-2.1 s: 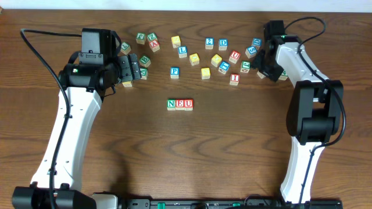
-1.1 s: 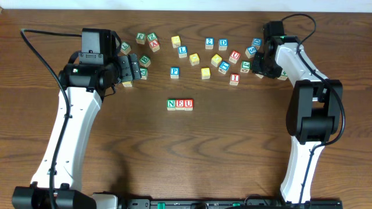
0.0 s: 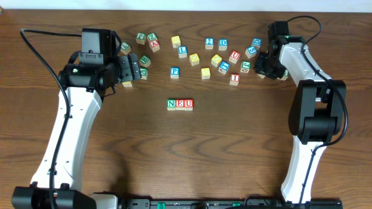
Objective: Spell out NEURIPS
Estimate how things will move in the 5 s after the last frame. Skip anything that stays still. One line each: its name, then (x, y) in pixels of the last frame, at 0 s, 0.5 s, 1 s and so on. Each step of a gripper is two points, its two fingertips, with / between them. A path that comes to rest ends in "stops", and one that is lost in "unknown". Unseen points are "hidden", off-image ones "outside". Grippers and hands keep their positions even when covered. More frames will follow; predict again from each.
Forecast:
green R block: (263, 72) (263, 73) (264, 75) (264, 75) (263, 75) (263, 75) (262, 74) (263, 72) (243, 77) (221, 83) (209, 92)
robot's right gripper: (260, 72)/(266, 74) (259, 72)/(268, 74) (259, 78)/(269, 76) (256, 80)/(270, 77) (256, 72)/(269, 76) (260, 73)/(267, 75) (261, 74)/(265, 75) (261, 73)/(266, 74) (242, 76)/(246, 77) (217, 85)/(222, 84) (206, 89)/(211, 89)

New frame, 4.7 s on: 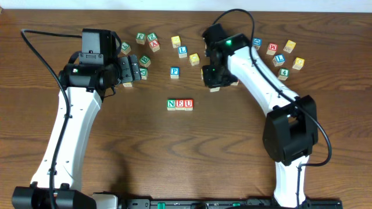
green R block: (214, 85) (206, 96) (203, 101) (202, 103) stops
robot's right gripper: (211, 85)/(216, 84) (203, 95)/(208, 95) (200, 103)/(205, 103) (200, 105)/(204, 105) (199, 104)/(203, 104) (196, 104)/(205, 104) (196, 101)/(206, 102) (214, 91)/(223, 92) (216, 102)/(224, 103) (211, 103)/(218, 104) (207, 105)/(214, 106)

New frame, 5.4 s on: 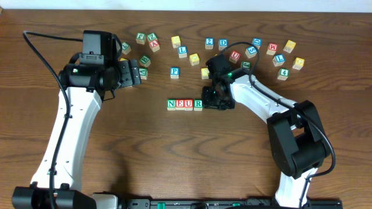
robot's right gripper: (204, 105)/(211, 106) (204, 104)/(210, 105) (204, 104)/(210, 105) (203, 104)/(209, 105) (202, 104)/(209, 105) (208, 99)/(216, 100) (210, 83)/(219, 83) (211, 76)/(222, 75) (211, 76)/(223, 75) (209, 74)/(223, 72) (209, 72)/(223, 71)

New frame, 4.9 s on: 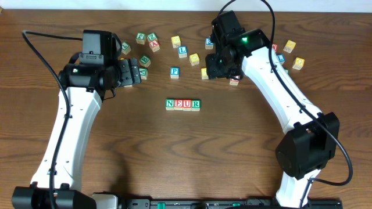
red I block: (234, 80) (234, 80) (234, 80) (234, 80) (235, 80) (230, 86) (219, 96) (211, 101) (209, 103) stops
robot's right gripper: (209, 72)/(222, 71) (227, 67)/(242, 69) (229, 74)/(245, 76) (229, 80)/(239, 81) (233, 78)/(239, 79) (233, 85)/(238, 85) (216, 96)/(222, 96) (208, 100)/(214, 100) (205, 103)/(210, 102) stops

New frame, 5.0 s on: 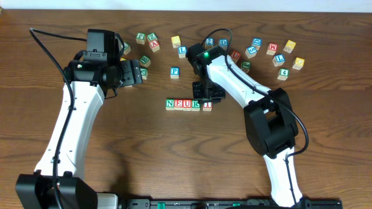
robot's right gripper: (203, 104)/(210, 103) (205, 101)/(214, 101) (209, 94)/(220, 94) (213, 99)/(222, 99) (213, 103)/(223, 103) (212, 103)/(222, 103) (211, 103)/(220, 103) (210, 103)/(218, 104) (214, 101)/(223, 101) (215, 104)/(224, 104) (214, 105)/(222, 105)

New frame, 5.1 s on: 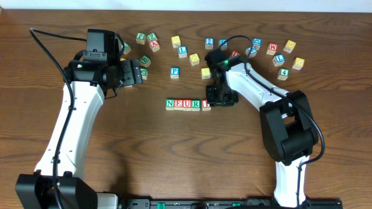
robot's right gripper: (212, 105)/(221, 105) (211, 106)/(220, 106) (209, 107)/(218, 107) (209, 108)/(218, 107) (214, 98)/(223, 99) (218, 84)/(229, 84) (226, 75)/(239, 75) (235, 71)/(249, 72) (236, 67)/(250, 68) stops

